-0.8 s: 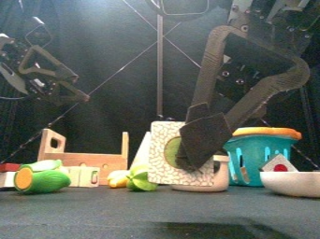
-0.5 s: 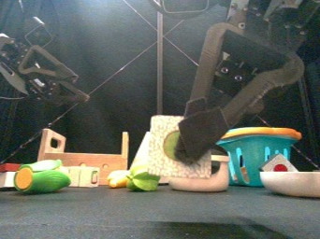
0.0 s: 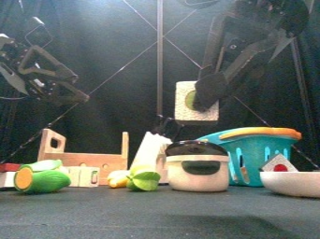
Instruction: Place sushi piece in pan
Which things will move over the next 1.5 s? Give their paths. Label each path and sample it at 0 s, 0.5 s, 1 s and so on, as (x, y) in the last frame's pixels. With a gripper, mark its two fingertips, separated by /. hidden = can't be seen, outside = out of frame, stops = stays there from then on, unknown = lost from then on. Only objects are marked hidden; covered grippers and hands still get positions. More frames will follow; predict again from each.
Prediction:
sushi piece with green centre: (197, 102) (240, 105) (273, 124) (303, 147)
right gripper: (199, 107)/(197, 112) (242, 108)/(237, 111) (276, 125)/(270, 128) (307, 148)/(303, 149)

